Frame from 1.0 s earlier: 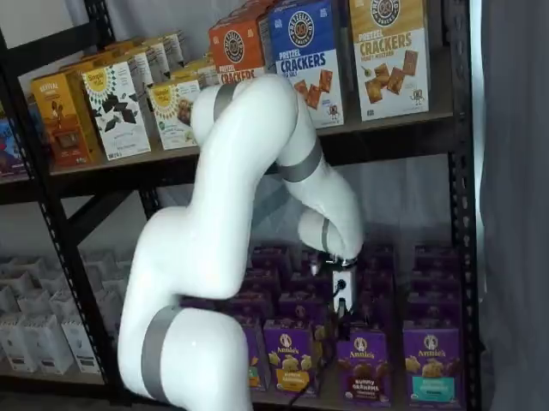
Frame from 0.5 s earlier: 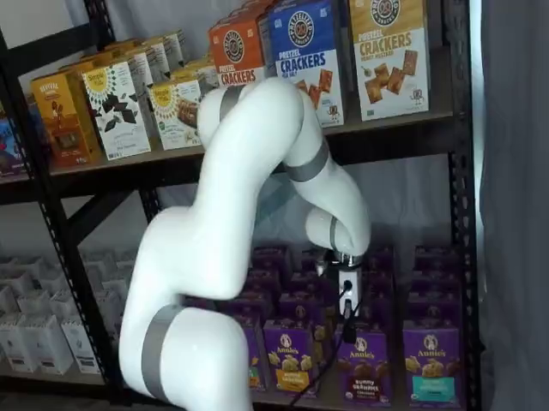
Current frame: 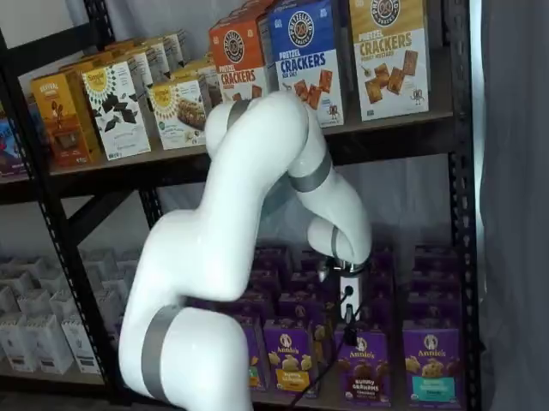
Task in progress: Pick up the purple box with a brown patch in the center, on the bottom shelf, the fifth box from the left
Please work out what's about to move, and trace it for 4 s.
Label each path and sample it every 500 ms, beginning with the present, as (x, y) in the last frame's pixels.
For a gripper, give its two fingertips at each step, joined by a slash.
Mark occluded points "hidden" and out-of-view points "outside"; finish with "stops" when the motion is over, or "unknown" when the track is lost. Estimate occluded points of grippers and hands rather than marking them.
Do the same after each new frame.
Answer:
purple chocolate Bunny Grahams box: (364, 366) (364, 366) (364, 366) (364, 366) (363, 367) (363, 367) (360, 367) (357, 369) (353, 371)
gripper: (350, 341)/(354, 315) (353, 351)/(356, 325) (354, 352)/(357, 325) (355, 351)/(357, 331) (354, 352)/(356, 336) (354, 351)/(355, 339) (353, 348)/(354, 339) (350, 351)/(351, 342) (343, 349)/(344, 339)

